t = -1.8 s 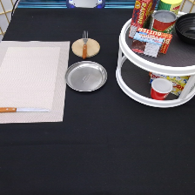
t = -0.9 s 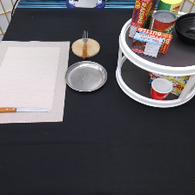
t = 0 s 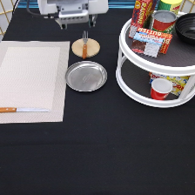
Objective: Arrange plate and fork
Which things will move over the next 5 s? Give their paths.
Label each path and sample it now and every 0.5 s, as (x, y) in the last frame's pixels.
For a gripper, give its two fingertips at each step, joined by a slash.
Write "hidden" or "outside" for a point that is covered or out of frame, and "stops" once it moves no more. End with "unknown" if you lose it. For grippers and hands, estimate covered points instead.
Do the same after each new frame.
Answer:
round metal plate: (86, 76) (86, 76) (86, 76) (86, 76) (86, 76) (85, 76) (79, 77) (71, 76) (60, 74) (50, 75) (39, 74)
gripper: (66, 28)/(90, 26) (67, 44)/(90, 43) (68, 57)/(89, 56) (72, 66)/(92, 65) (75, 73)/(95, 72) (74, 77)/(94, 75) (68, 79)/(88, 76) (58, 78)/(78, 77) (47, 77)/(67, 77) (37, 78)/(57, 79) (27, 78)/(46, 80)

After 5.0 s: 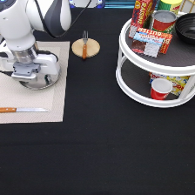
round metal plate: (39, 74) (30, 75) (26, 75) (25, 75) stops
gripper: (27, 78)/(46, 80) (19, 77)/(38, 80) (11, 77)/(31, 80) (17, 75)/(37, 78) (22, 64)/(44, 66) (24, 47)/(46, 50) (33, 36)/(55, 39) (46, 33)/(68, 36) (61, 38)/(82, 39) (72, 41)/(92, 41) (74, 36)/(93, 33)

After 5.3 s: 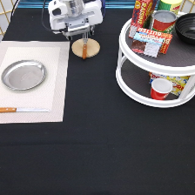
fork with wooden handle: (85, 45) (85, 45) (85, 45) (85, 45) (85, 45) (85, 45) (86, 45) (88, 45) (85, 42) (75, 33) (62, 27)
round wooden coaster: (86, 48) (86, 48) (86, 48) (86, 48) (86, 48) (86, 48) (88, 48) (90, 48) stops
gripper: (71, 39)/(89, 35) (78, 44)/(96, 40) (78, 44)/(96, 42) (75, 46)/(92, 44) (75, 49)/(93, 49) (75, 49)/(93, 50) (78, 49)/(93, 50) (85, 50)/(89, 50) (83, 48)/(86, 48) (72, 38)/(75, 38) (60, 34)/(63, 33)

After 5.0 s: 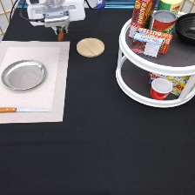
fork with wooden handle: (62, 27) (58, 27) (59, 30) (59, 31) (55, 30) (47, 32) (44, 38) (40, 43) (37, 46) (34, 45) (34, 46)
gripper: (60, 34)/(63, 33) (53, 33)/(57, 33) (54, 34)/(57, 35) (55, 34)/(56, 36) (49, 32)/(50, 34) (40, 33)/(40, 35) (32, 38)/(32, 40) (32, 45)/(31, 47) (33, 46)/(32, 48) (29, 44)/(29, 46) (30, 45)/(30, 48)

